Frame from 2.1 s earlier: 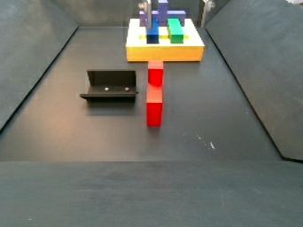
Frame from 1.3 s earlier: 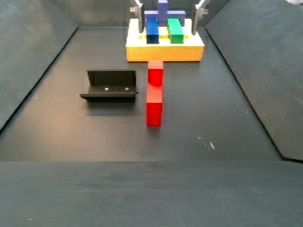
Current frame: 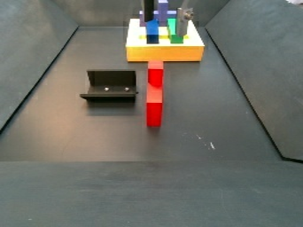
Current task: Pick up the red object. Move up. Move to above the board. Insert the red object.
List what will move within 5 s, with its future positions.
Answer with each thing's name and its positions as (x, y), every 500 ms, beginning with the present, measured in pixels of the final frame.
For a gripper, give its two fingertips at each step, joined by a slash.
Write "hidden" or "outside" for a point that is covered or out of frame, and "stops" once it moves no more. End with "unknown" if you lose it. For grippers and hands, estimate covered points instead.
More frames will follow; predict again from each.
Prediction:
gripper: (148, 19)/(177, 33) (152, 21)/(169, 37) (154, 44)/(158, 64) (147, 57)/(147, 78) (151, 62)/(147, 82) (155, 66)/(155, 87) (152, 65)/(151, 85) (155, 66)/(154, 86) (152, 70)/(151, 79) (153, 71)/(152, 80) (155, 72)/(154, 81)

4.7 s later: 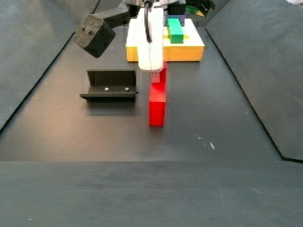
red pronged block: (158, 94) (159, 95) (157, 76) (160, 31) hidden hidden hidden hidden hidden hidden (166, 1)
gripper: (154, 71)/(153, 80) (155, 71)/(154, 80) (155, 52)/(154, 61) outside outside outside outside outside outside outside outside

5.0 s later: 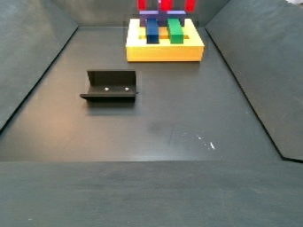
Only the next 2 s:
red pronged block: (166, 1) (164, 8) (164, 12) (164, 16) (164, 21)
gripper: outside outside (158, 8)/(171, 8) (157, 12)/(170, 12) (157, 12)/(170, 12)

